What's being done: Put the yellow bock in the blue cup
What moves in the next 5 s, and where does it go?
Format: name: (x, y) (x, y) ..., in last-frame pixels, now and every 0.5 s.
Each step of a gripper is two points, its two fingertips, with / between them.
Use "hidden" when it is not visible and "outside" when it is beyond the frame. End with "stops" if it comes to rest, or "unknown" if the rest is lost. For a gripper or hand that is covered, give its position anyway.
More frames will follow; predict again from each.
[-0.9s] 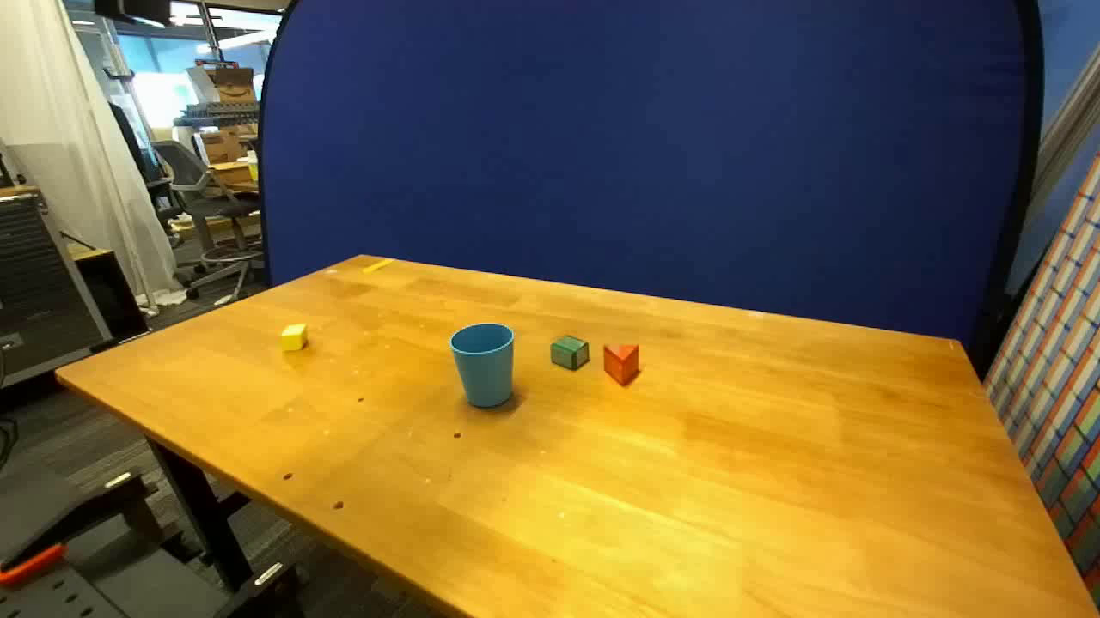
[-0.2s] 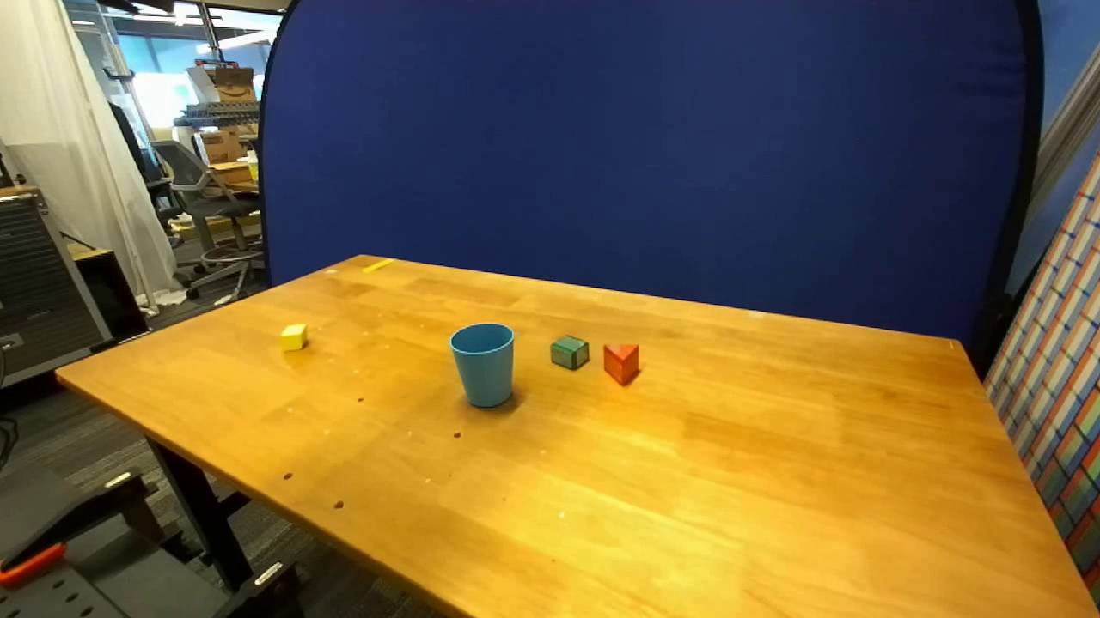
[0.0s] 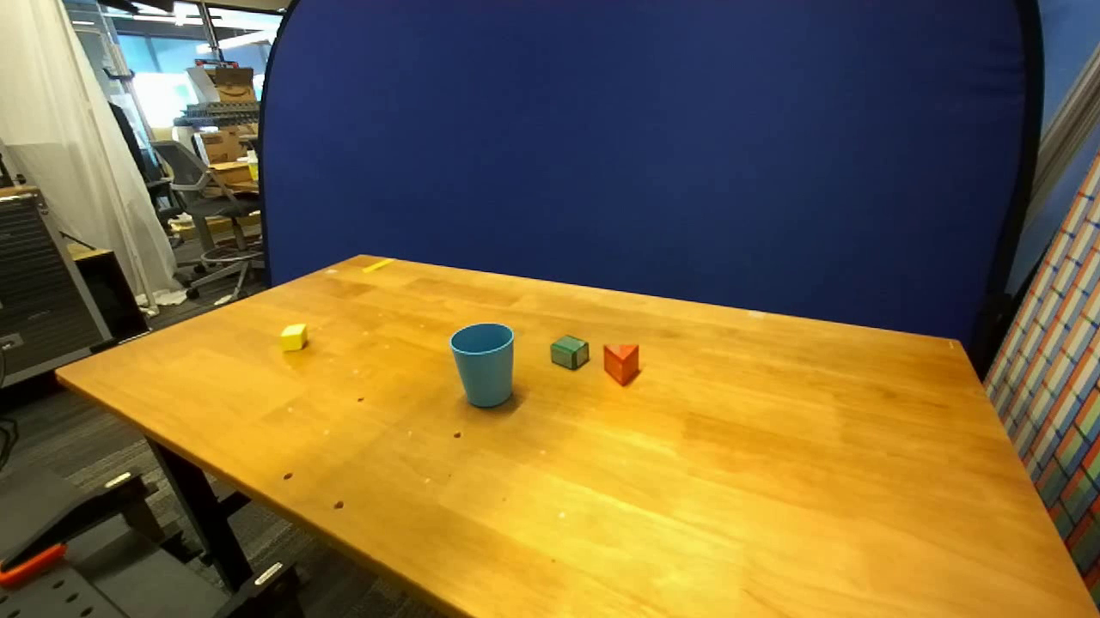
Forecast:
yellow block: (294, 338) (294, 338) (294, 338) (294, 338) (294, 338) (294, 338) (296, 337) (311, 331) (348, 318) (447, 288) (533, 263)
gripper: (149, 4)/(119, 8) (149, 4)/(119, 8) (186, 60)/(147, 60) (267, 215)/(209, 207) (287, 296)/(230, 288) (291, 328)/(233, 322) (299, 341)/(242, 340) (303, 348)/(265, 350) (362, 322)/(343, 324) (477, 275)/(459, 279) (547, 279)/(528, 283)

